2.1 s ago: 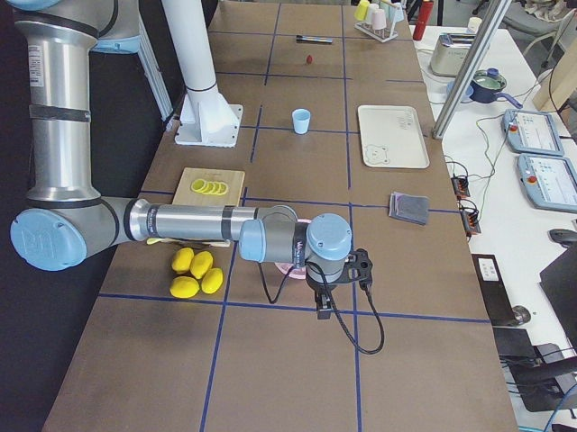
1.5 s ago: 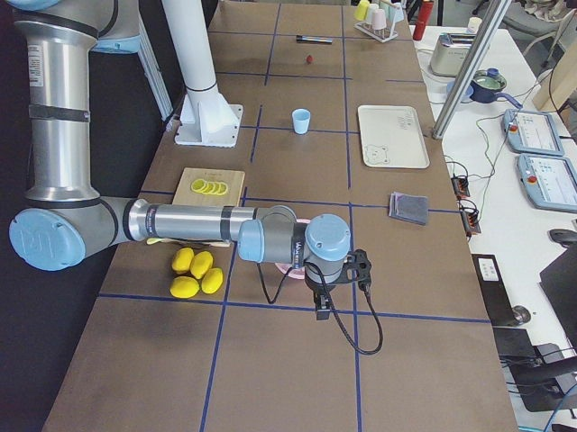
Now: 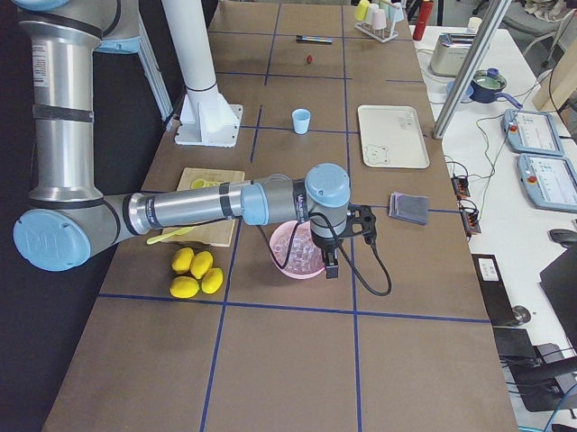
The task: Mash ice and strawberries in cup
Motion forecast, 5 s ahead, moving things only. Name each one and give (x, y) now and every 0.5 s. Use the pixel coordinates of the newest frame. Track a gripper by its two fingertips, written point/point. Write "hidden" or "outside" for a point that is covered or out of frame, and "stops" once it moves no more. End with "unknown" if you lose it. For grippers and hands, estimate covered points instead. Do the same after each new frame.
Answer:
robot's right gripper: (325, 241)/(329, 271) (309, 223)/(309, 250) (299, 223)/(300, 246) (292, 228)/(293, 247) (289, 236)/(290, 253) (285, 241)/(286, 257) (286, 244)/(288, 259) (288, 246)/(290, 260) (287, 247)/(288, 261) stops

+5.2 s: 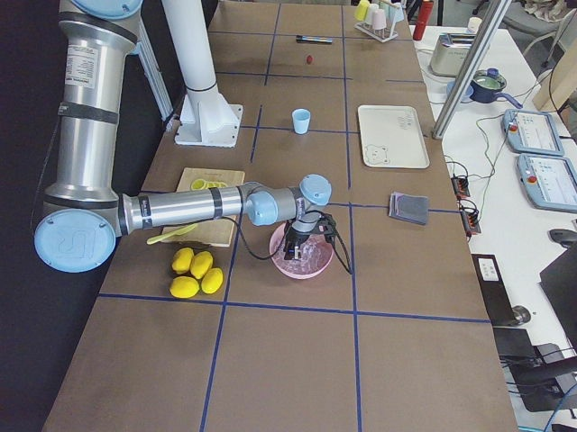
clear ice cube: (292, 259) (297, 247) (301, 234) (320, 186) (319, 141) (310, 121) (305, 117) (301, 113) (298, 111) hidden hidden
robot's right gripper: (286, 251)/(287, 260) (288, 249)/(288, 256) (292, 235)/(292, 242) (323, 185)/(324, 191) (317, 132)/(317, 137) (302, 111)/(302, 114) (299, 109)/(298, 113) (298, 109)/(297, 112) (298, 108)/(297, 112) (299, 102)/(297, 113) (299, 98)/(297, 112)

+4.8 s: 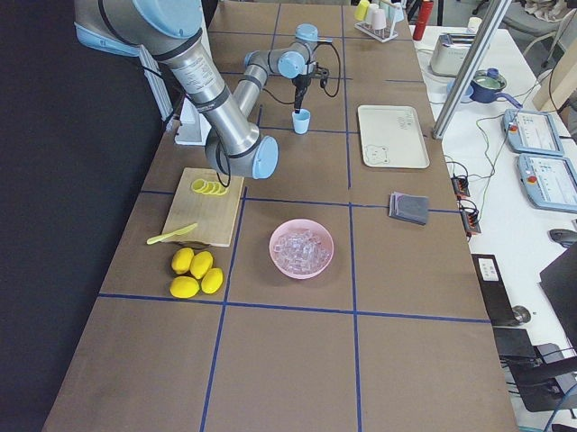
robot's right gripper: (299, 100)/(297, 113) (300, 96)/(298, 110) (310, 101)/(307, 116) (305, 118)/(305, 136) (301, 152)/(302, 173) (297, 187)/(299, 210) (294, 213)/(295, 236) (294, 225)/(295, 246) (296, 232)/(296, 251) stops

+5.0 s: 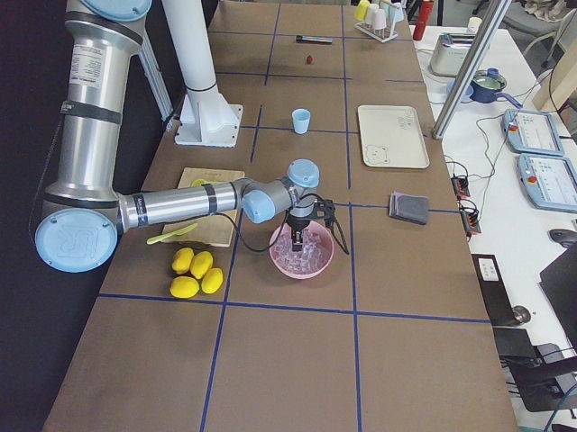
clear ice cube: (297, 249) (297, 249) (296, 247) (297, 236) (302, 190) (307, 144) (306, 125) (303, 117) (300, 110) hidden hidden
robot's right gripper: (295, 234)/(295, 251) (295, 235)/(295, 251) (294, 236)/(294, 252) (294, 240)/(294, 246) (302, 196)/(302, 202) (310, 140)/(310, 145) (304, 111)/(304, 115) (303, 103)/(303, 107) (299, 106)/(299, 110) (299, 106)/(298, 113) (299, 100)/(298, 112)

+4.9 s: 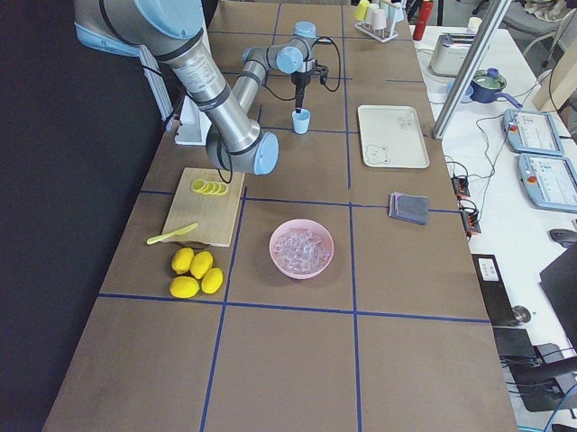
robot's right gripper: (299, 100)/(298, 113) (306, 96)/(304, 110) (311, 116)/(312, 132) (317, 156)/(317, 176) (314, 208)/(311, 232) (311, 223)/(308, 247) (311, 230)/(307, 253) (308, 233)/(306, 255) (307, 238)/(305, 257) stops

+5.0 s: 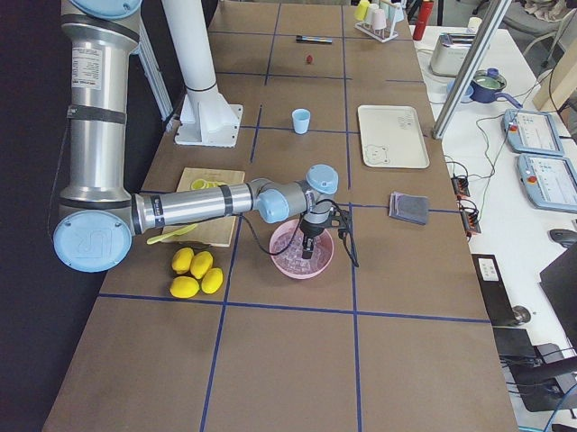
clear ice cube: (307, 257) (307, 257) (308, 249) (309, 241) (313, 220) (322, 175) (318, 145) (308, 122) (305, 115) (302, 110) (300, 111)
robot's right gripper: (307, 241)/(305, 258) (307, 242)/(305, 258) (308, 242)/(307, 257) (308, 245)/(307, 251) (311, 221)/(311, 226) (324, 176)/(324, 181) (318, 136)/(318, 140) (309, 120)/(309, 124) (305, 109)/(305, 112) (301, 108)/(301, 111) (300, 108)/(300, 112)

